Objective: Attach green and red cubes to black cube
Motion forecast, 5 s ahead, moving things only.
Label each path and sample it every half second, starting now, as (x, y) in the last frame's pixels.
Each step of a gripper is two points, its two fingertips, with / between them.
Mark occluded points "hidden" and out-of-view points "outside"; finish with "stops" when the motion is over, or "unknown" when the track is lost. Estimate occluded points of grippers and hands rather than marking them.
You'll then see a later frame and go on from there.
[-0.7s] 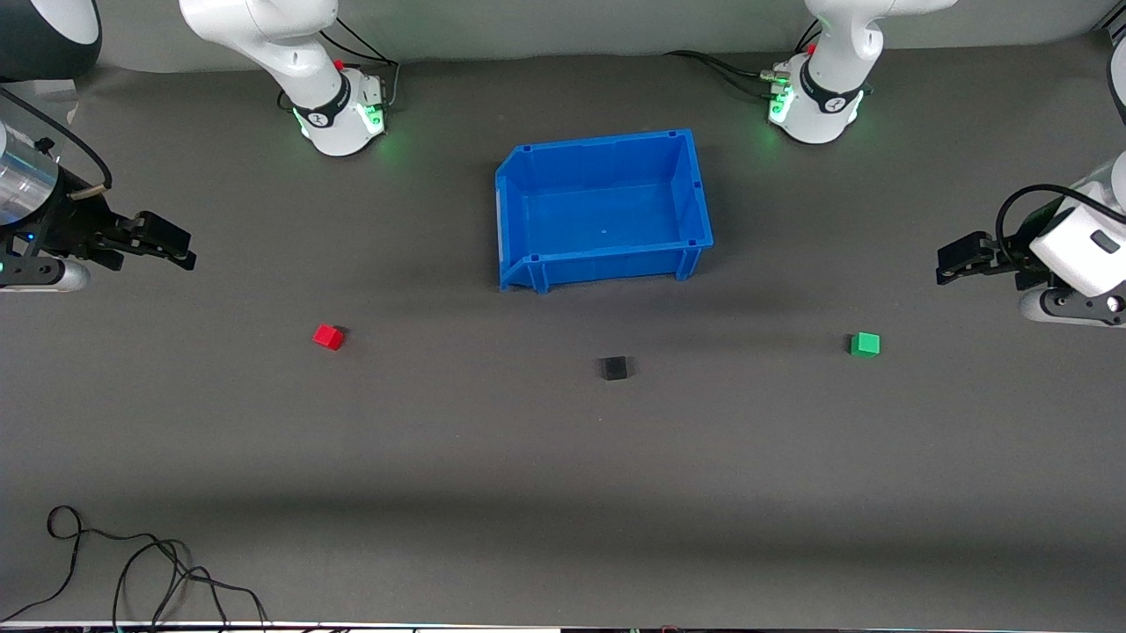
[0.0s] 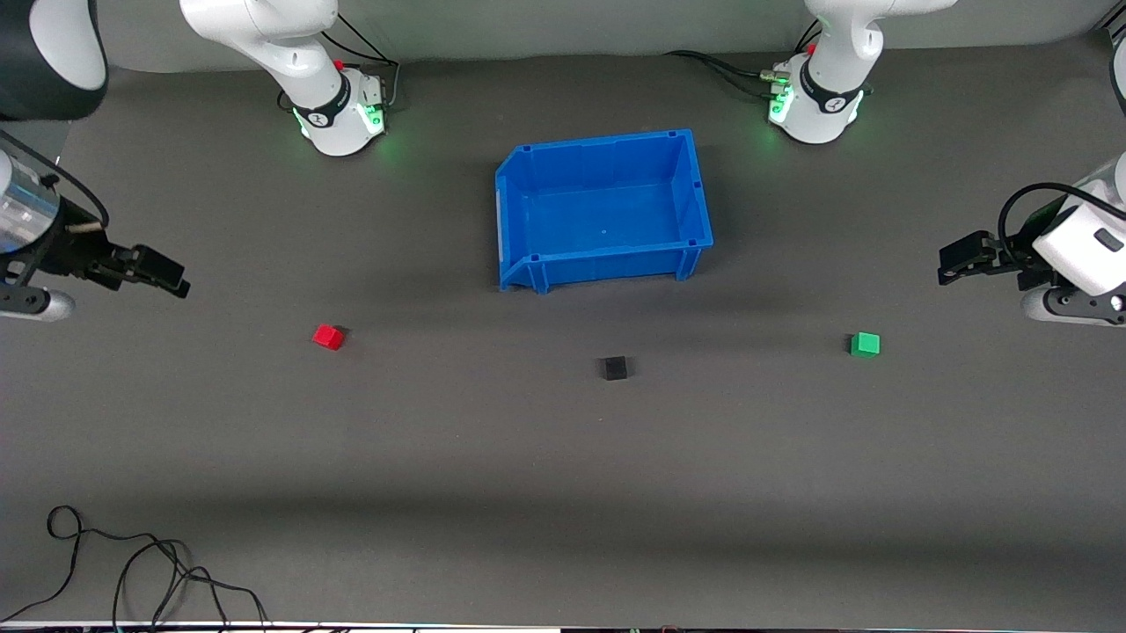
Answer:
robot's left gripper: (944, 279)/(1017, 284) (949, 275)/(1023, 280) (988, 280)/(1054, 260) (985, 315)/(1013, 265) (945, 347)/(946, 296) (915, 374)/(904, 326) (884, 383)/(876, 337) (876, 374)/(871, 330) (874, 372)/(870, 328) (871, 371)/(868, 327) (867, 366)/(863, 327)
robot's right gripper: (125, 285)/(186, 292) (199, 291)/(239, 324) (285, 304)/(299, 348) (309, 308)/(316, 350) (319, 313)/(325, 349) (322, 332)/(324, 341) (325, 333)/(327, 350) (319, 320)/(327, 358) (329, 316)/(334, 355) stops

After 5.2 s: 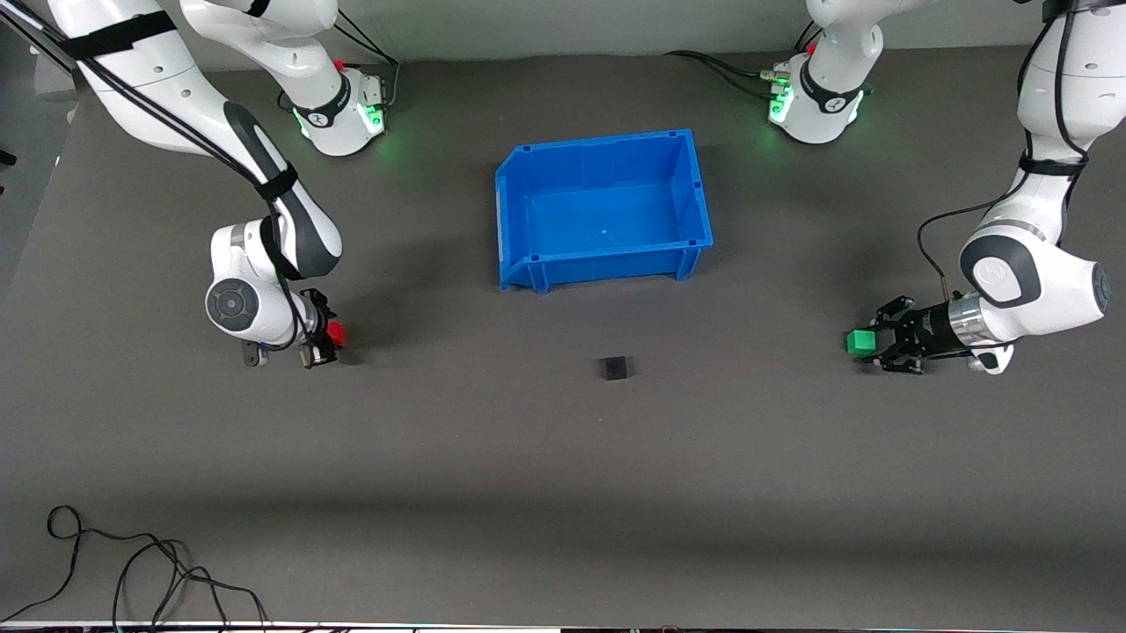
red cube: (333, 332) (351, 341) (404, 354) (519, 382) (577, 375) (586, 373) stops
green cube: (860, 341) (843, 363) (811, 381) (717, 378) (662, 368) (644, 368) (630, 368) stops
robot's left gripper: (864, 361)/(862, 334) (870, 367)/(868, 350) (809, 393)/(805, 374) (719, 393)/(715, 375) (661, 380)/(658, 362) (645, 379)/(641, 362) (630, 379)/(626, 362) (631, 391)/(624, 357) (696, 416)/(691, 368) (832, 388)/(848, 339) (904, 352)/(942, 310)
robot's right gripper: (332, 317)/(337, 346) (330, 326)/(333, 344) (408, 345)/(413, 365) (519, 374)/(524, 393) (578, 368)/(582, 386) (586, 361)/(589, 379) (592, 368)/(594, 387) (581, 349)/(587, 393) (503, 356)/(517, 403) (402, 337)/(429, 381) (254, 304)/(300, 335)

